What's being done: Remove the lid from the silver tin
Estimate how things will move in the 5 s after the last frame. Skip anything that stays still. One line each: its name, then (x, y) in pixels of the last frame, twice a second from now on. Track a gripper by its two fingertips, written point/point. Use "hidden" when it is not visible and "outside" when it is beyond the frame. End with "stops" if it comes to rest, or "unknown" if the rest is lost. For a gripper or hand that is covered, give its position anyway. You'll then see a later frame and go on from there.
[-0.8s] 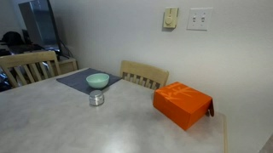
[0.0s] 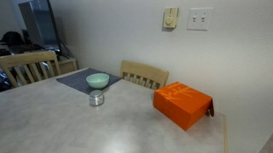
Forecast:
gripper: outside (13, 38)/(6, 37) (60, 48)/(52, 44) (73, 56)/(65, 52) (87, 60)/(77, 56) (92, 71)/(81, 66) (95, 78)/(84, 74) (97, 79)/(87, 74) (96, 87)/(86, 82) (100, 93)/(91, 88) (100, 99)/(91, 94)

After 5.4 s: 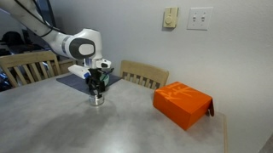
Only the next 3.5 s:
round silver lid: (96, 93) (96, 93) (95, 93) (86, 91) (73, 95) (72, 98) (76, 100) (76, 100)
gripper: (100, 97)/(92, 92) (100, 96)/(93, 92) (98, 96)/(92, 93) (90, 91)/(84, 89) (74, 97)/(68, 94) (78, 100)/(71, 97) (81, 101)/(73, 99) (80, 100)/(69, 96)

